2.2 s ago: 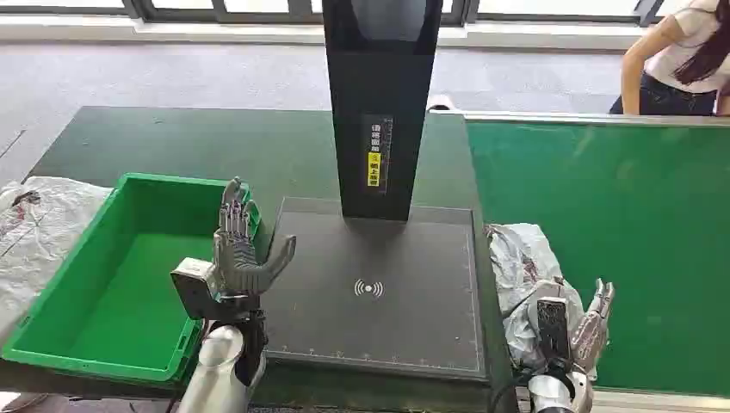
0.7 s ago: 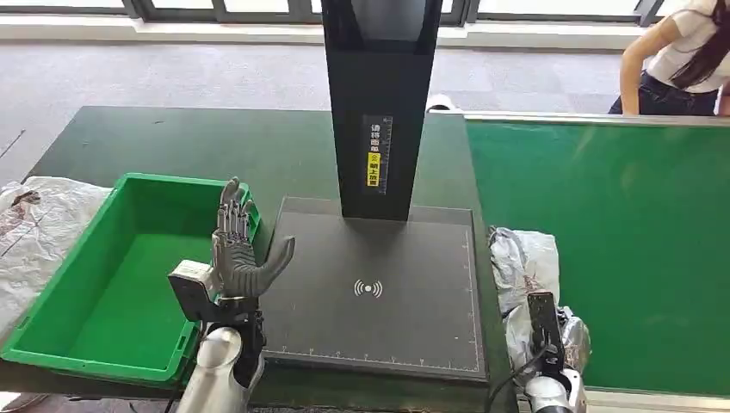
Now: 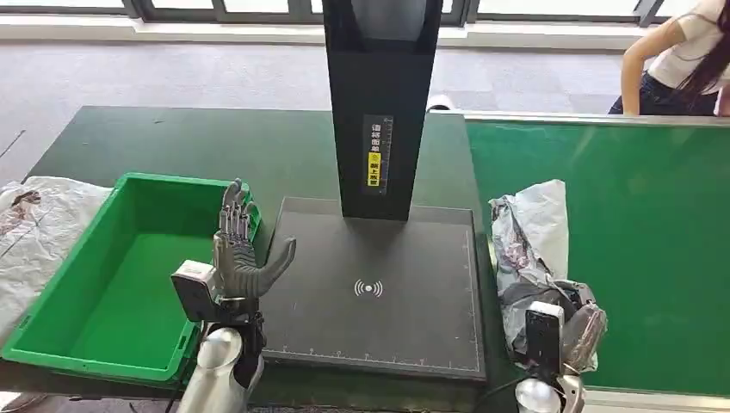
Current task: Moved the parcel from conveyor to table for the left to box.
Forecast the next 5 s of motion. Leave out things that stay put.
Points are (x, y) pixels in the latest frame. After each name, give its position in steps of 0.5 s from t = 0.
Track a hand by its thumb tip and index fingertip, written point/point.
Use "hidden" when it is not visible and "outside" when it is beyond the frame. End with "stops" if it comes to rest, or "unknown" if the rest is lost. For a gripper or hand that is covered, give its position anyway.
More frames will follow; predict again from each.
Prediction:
small grey plastic parcel: (538, 274) (536, 265) (525, 260) (478, 250) (437, 242) (416, 247) (394, 253) (383, 249) (376, 250) stops
left robot hand: (292, 240)/(238, 179) (294, 241)/(240, 181) (295, 242)/(243, 181) (298, 244)/(247, 185) (300, 246)/(251, 189) stops
right robot hand: (550, 294)/(574, 286) (554, 288)/(575, 277) (552, 282)/(573, 270) (485, 268)/(502, 255) (427, 257)/(442, 242) (399, 260)/(412, 245) (368, 268)/(383, 244) (354, 275)/(387, 220) (347, 270)/(397, 198) (348, 258)/(412, 184) (366, 259)/(445, 184)

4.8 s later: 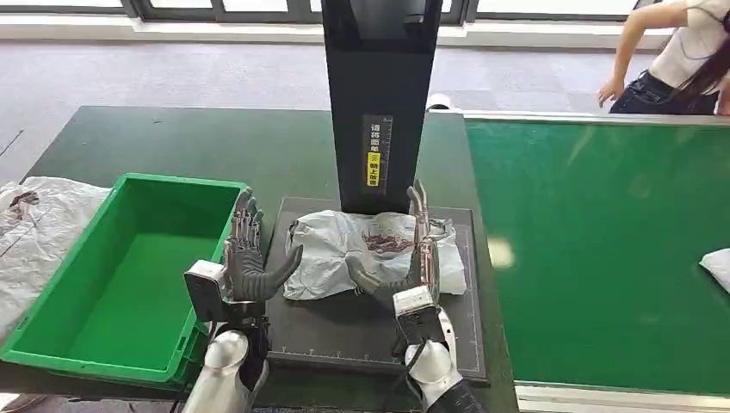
small grey plastic parcel: (375, 253) (375, 253) (375, 254) (375, 255) (374, 257) (367, 263) (364, 264) (364, 264) (364, 264) (364, 264) (322, 239)
long grey parcel with red print: (717, 269) (714, 271) (711, 273) (709, 275) (707, 277) (704, 280) (701, 285) (699, 288) (697, 293) (694, 296) (690, 300)
left robot hand: (299, 248)/(249, 189) (311, 252)/(263, 193) (328, 264)/(295, 209) (347, 280)/(338, 231) (362, 291)/(370, 250) (361, 287)/(362, 256) (360, 285)/(357, 259) (360, 285)/(357, 259) (360, 285)/(357, 259) (360, 285)/(357, 259) (319, 255)/(314, 230)
right robot hand: (349, 259)/(416, 181) (391, 258)/(488, 188) (415, 256)/(524, 191) (427, 252)/(537, 191) (437, 249)/(547, 192) stops
human hand: (614, 99)/(601, 106) (628, 85)/(617, 94) (635, 79)/(625, 88) (636, 77)/(625, 86) (637, 75)/(626, 84) (637, 75)/(627, 84) (638, 75)/(627, 84) (636, 78)/(625, 86) stops

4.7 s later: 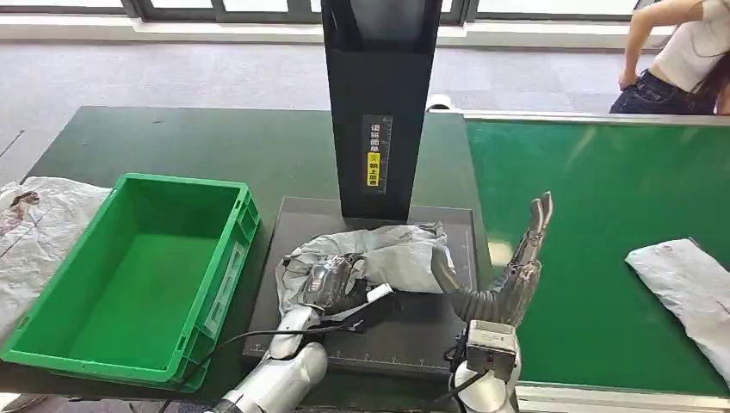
small grey plastic parcel: (364, 264) (294, 223) (224, 182) (187, 178) (175, 197) (171, 209) (173, 216) (182, 216) (172, 224) (165, 222) (164, 221)
long grey parcel with red print: (692, 298) (689, 302) (686, 305) (682, 309) (676, 312) (671, 315) (665, 317) (657, 317) (651, 318) (646, 318) (639, 318)
left robot hand: (360, 285)/(357, 259) (292, 234)/(286, 211) (224, 183)/(214, 163) (185, 177)/(172, 157) (171, 198)/(157, 176) (168, 210)/(137, 176) (165, 219)/(108, 169) (143, 221)/(57, 176) (60, 213)/(9, 217) (25, 207)/(1, 226) (145, 215)/(89, 189)
right robot hand: (437, 249)/(547, 192) (441, 253)/(551, 197) (445, 257)/(554, 203) (453, 260)/(563, 209) (459, 263)/(570, 214) (460, 264)/(571, 216) (460, 265)/(571, 217) (460, 265)/(571, 218) (461, 266)/(571, 219) (459, 263)/(569, 216) (435, 250)/(530, 195)

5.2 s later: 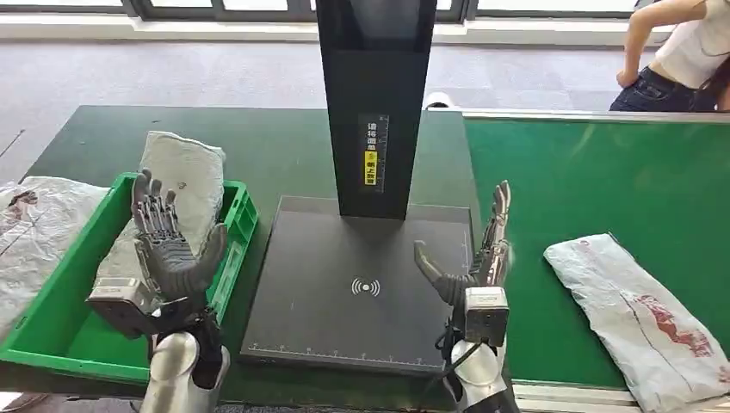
long grey parcel with red print: (635, 318) (627, 318) (619, 318) (610, 316) (601, 314) (594, 313) (589, 306) (590, 293) (544, 247) (473, 227) (410, 235)
wide white printed parcel: hidden hidden hidden hidden hidden hidden (723, 269) (722, 271) (721, 276) (718, 282) (715, 287)
left robot hand: (221, 226)/(146, 171) (241, 241)/(172, 179) (255, 250)/(202, 178) (259, 253)/(208, 180) (263, 257)/(213, 182) (267, 259)/(219, 185) (264, 259)/(217, 186) (264, 261)/(216, 189) (267, 263)/(219, 192) (269, 263)/(223, 193) (271, 262)/(225, 194)
right robot hand: (419, 243)/(505, 181) (413, 241)/(500, 181) (416, 250)/(504, 192) (490, 280)/(570, 239) (564, 310)/(635, 287) (595, 331)/(650, 324) (602, 334)/(639, 326) (610, 330)/(637, 325) (565, 291)/(599, 286) (499, 265)/(534, 256) (444, 261)/(471, 248)

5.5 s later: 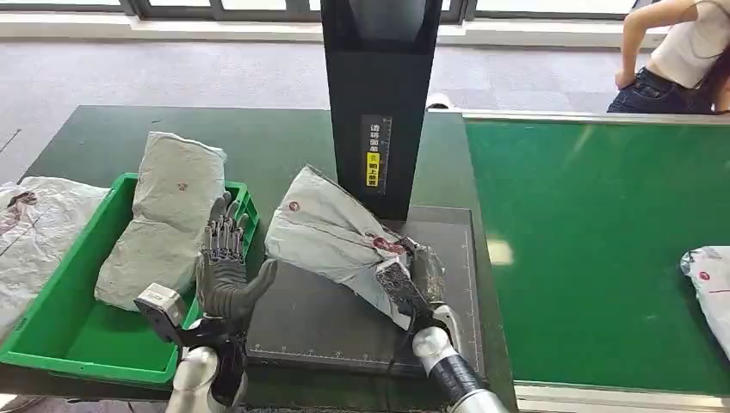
long grey parcel with red print: (347, 244) (342, 256) (341, 261) (341, 261) (341, 261) (347, 263) (352, 265) stops
wide white printed parcel: (712, 292) (709, 297) (705, 302) (702, 306) (699, 309) (696, 313) (693, 317) (689, 320) (685, 322) (682, 323) (678, 324)
left robot hand: (273, 261)/(227, 194) (274, 259)/(225, 191) (280, 252)/(227, 184) (286, 247)/(230, 176) (289, 246)/(232, 174) (330, 242)/(292, 171) (368, 257)/(362, 204) (377, 269)/(386, 227) (378, 269)/(390, 228) (378, 270)/(391, 234) (377, 271)/(388, 245)
right robot hand: (388, 258)/(407, 241) (378, 264)/(418, 215) (380, 257)/(433, 201) (395, 246)/(443, 193) (411, 242)/(450, 189) (431, 249)/(487, 178) (440, 248)/(541, 174) (442, 241)/(567, 176) (444, 237)/(574, 177) (445, 234)/(579, 179) (446, 235)/(580, 181)

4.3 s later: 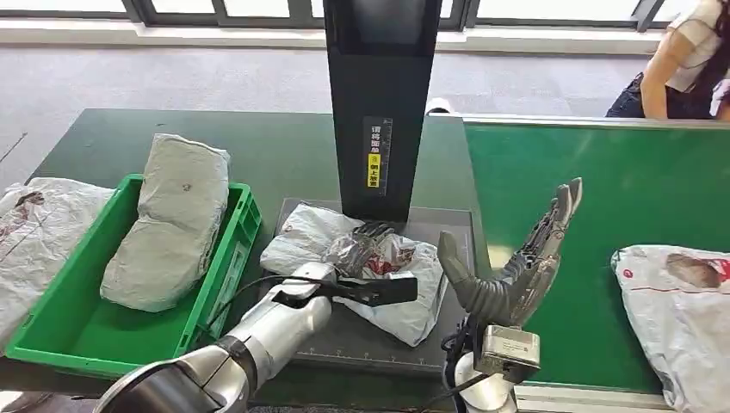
long grey parcel with red print: (356, 268) (354, 269) (351, 269) (350, 269) (350, 269) (348, 245) (333, 221) (299, 196) (265, 171) (194, 194) (123, 218)
wide white printed parcel: (683, 323) (679, 324) (675, 325) (670, 325) (665, 325) (660, 325) (655, 325) (649, 325) (643, 325) (636, 325) (629, 325)
left robot hand: (379, 269)/(392, 229) (378, 270)/(389, 241) (376, 272)/(386, 252) (372, 274)/(380, 253) (372, 274)/(380, 253) (370, 245)/(375, 223) (355, 218)/(355, 195) (317, 192)/(313, 167) (279, 167)/(271, 140) (204, 184)/(189, 161) (129, 202)/(106, 182)
right robot hand: (445, 234)/(578, 178) (446, 235)/(579, 180) (447, 236)/(581, 183) (448, 237)/(581, 184) (449, 237)/(583, 185) (451, 241)/(586, 188) (453, 244)/(588, 192) (455, 248)/(591, 197) (457, 251)/(593, 201) stops

